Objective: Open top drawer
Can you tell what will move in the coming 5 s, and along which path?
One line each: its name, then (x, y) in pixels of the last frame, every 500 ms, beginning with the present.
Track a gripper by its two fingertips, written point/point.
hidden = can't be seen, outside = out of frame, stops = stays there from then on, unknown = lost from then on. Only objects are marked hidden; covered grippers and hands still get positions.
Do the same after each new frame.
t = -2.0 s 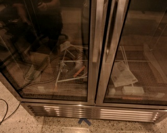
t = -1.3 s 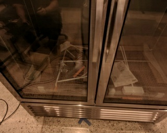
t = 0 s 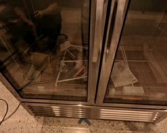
robot gripper with yellow fingers: outside outside outside outside outside (137, 1)/(161, 9) (138, 6)/(158, 15) (143, 13)/(153, 19) (147, 15)/(150, 17) (138, 15)/(141, 17) (127, 18)/(130, 20)

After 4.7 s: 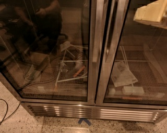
robot gripper with yellow fingers: (135, 16)/(138, 18) (124, 19)/(126, 21) (115, 22)/(117, 23) (108, 24)/(110, 25) (101, 26)/(103, 27) (99, 27)/(101, 28) (100, 28)/(102, 29) (101, 28)/(103, 29) (102, 29)/(104, 29) (104, 29)/(105, 30) (102, 29)/(104, 30)

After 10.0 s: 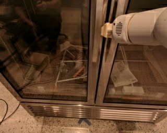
robot gripper with yellow fingers: (101, 31)/(103, 32) (101, 31)/(103, 32) (101, 32)/(103, 32) (101, 32)/(103, 32) (101, 32)/(103, 33) (101, 34)/(103, 34) (100, 35)/(102, 36) stops

